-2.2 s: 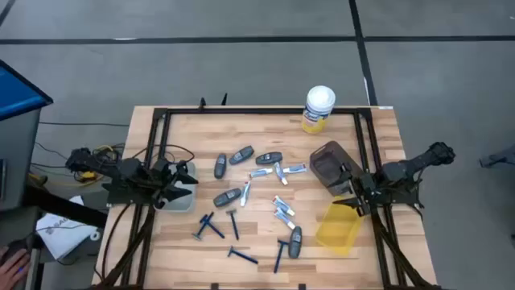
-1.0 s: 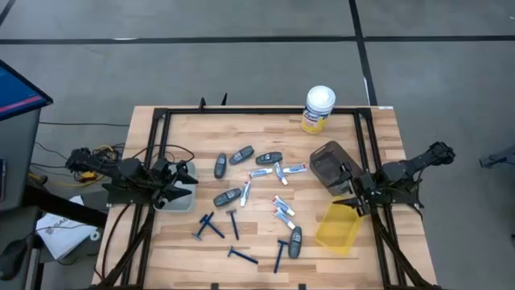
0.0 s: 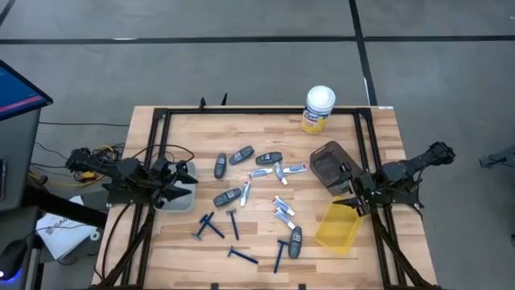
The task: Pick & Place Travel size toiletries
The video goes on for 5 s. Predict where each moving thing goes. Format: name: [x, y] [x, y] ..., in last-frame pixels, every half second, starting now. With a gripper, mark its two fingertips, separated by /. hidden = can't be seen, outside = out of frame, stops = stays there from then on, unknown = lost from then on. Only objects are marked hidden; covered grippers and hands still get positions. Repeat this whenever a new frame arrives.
robot's left gripper: [197, 183]/[191, 192] [194, 180]/[186, 189] [180, 164]/[170, 172] [175, 156]/[165, 164] [165, 140]/[154, 145] [207, 132]/[206, 141] [232, 133]/[244, 140] [224, 155]/[236, 162] [215, 157]/[228, 163] [213, 162]/[226, 167] [215, 164]/[228, 169]

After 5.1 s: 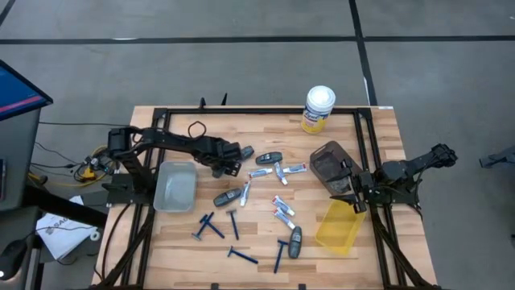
dark gray deodorant bottle: [220, 166] [220, 166] [220, 165] [218, 162] [207, 165] [185, 185] [180, 191] [184, 193] stops
robot's left gripper: [216, 164]/[228, 169] [217, 167]/[227, 171] [218, 167]/[227, 170] [221, 158]/[230, 161] [201, 172]/[208, 177] [180, 193]/[188, 198] [173, 191]/[184, 196] [179, 191]/[190, 194] [176, 192]/[187, 193] [178, 195]/[189, 195] [178, 195]/[190, 195]

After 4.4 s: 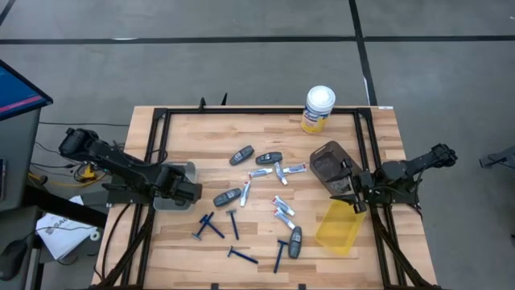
dark gray deodorant bottle: [227, 197] [227, 197] [227, 197] [227, 197] [227, 197] [227, 197] [227, 197] [225, 193] [221, 184] [200, 179] [176, 180]
robot's left gripper: [178, 195]/[188, 195] [178, 195]/[190, 195] [183, 192]/[194, 192] [218, 176]/[223, 179] [241, 193]/[245, 204] [228, 190]/[233, 204] [225, 190]/[231, 205] [223, 197]/[228, 206] [224, 192]/[229, 200] [175, 176]/[185, 180] [173, 180]/[183, 184]

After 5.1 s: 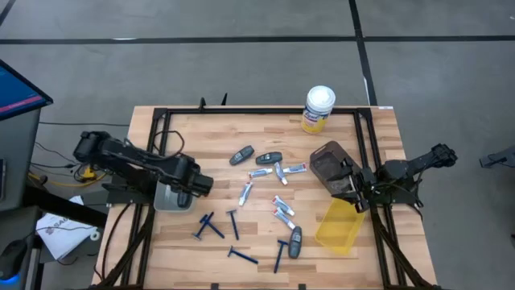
dark gray deodorant bottle: [175, 181] [175, 186] [173, 188] [173, 190] [173, 191] [174, 191] [172, 191] [173, 194] [174, 195] stops
robot's left gripper: [173, 180]/[183, 184] [169, 187]/[180, 191] [165, 191]/[175, 195] [166, 192]/[176, 196] [167, 193]/[178, 197] [166, 192]/[176, 196] [164, 192]/[175, 196] [163, 198]/[174, 202] [169, 199]/[180, 203] [168, 198]/[184, 204] [189, 183]/[203, 182]

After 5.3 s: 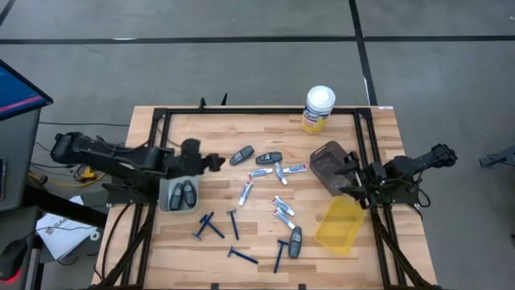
dark gray deodorant bottle: [241, 155] [241, 155] [241, 155] [241, 155] [237, 154] [222, 160] [201, 170] [184, 177] stops
robot's left gripper: [216, 159]/[226, 158] [240, 148]/[249, 154] [242, 147]/[250, 158] [240, 154]/[246, 163] [238, 152]/[242, 159] [206, 165]/[214, 169] [181, 185]/[190, 187] [177, 185]/[187, 187] [180, 182]/[192, 183] [197, 181]/[211, 182] [244, 142]/[253, 145]
robot's right gripper: [340, 188]/[335, 173] [357, 177]/[350, 162] stops

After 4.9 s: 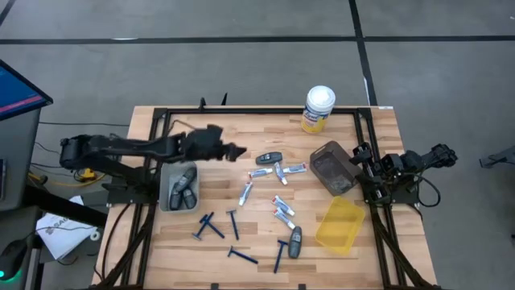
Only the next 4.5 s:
dark gray deodorant bottle: [269, 158] [269, 158] [269, 158] [268, 157] [267, 156] [242, 156] [209, 158] [183, 179] [171, 188] [171, 187]
robot's left gripper: [239, 146]/[247, 148] [266, 137]/[273, 146] [271, 147]/[276, 158] [267, 154]/[271, 165] [266, 155]/[269, 162] [254, 150]/[259, 158] [201, 160]/[211, 164] [173, 179]/[183, 184] [159, 185]/[169, 190] [159, 180]/[174, 185]

